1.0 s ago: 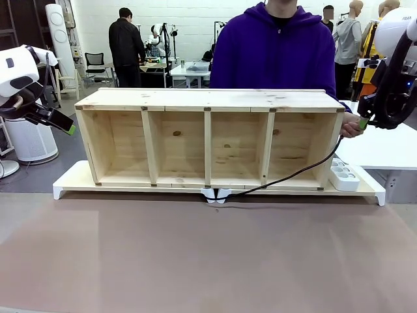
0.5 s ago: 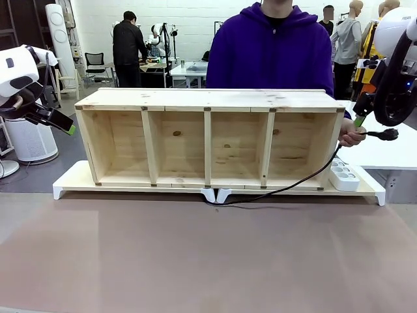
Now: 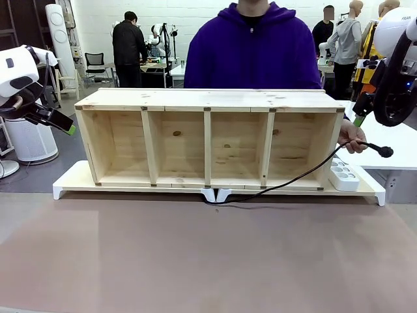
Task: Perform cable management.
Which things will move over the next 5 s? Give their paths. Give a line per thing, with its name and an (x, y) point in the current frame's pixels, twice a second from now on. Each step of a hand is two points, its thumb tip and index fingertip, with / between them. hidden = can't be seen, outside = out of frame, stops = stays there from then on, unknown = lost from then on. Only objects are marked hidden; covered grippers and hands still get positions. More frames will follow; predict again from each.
black power cable with plug: (304, 175) (305, 180) (308, 177) (310, 193) (317, 210) (317, 199) (300, 206) (301, 210) (298, 211) (292, 213) (291, 213)
human hand: (358, 145)/(365, 147) (355, 143)/(372, 149) (374, 151)/(395, 155) (396, 152)/(407, 158) (416, 151)/(416, 161) outside outside (377, 122)/(383, 130) (346, 135)/(354, 141) (339, 158)/(345, 162) (337, 158)/(341, 165)

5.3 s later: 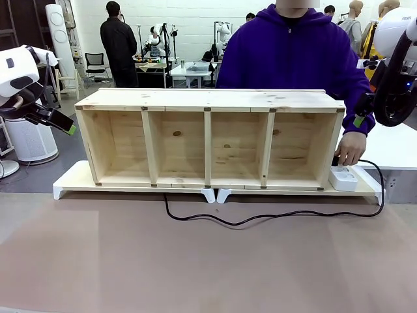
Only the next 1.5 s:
human hand: (336, 155)/(340, 164) (339, 162)/(346, 165) (338, 163)/(344, 165) (340, 134)/(338, 143)

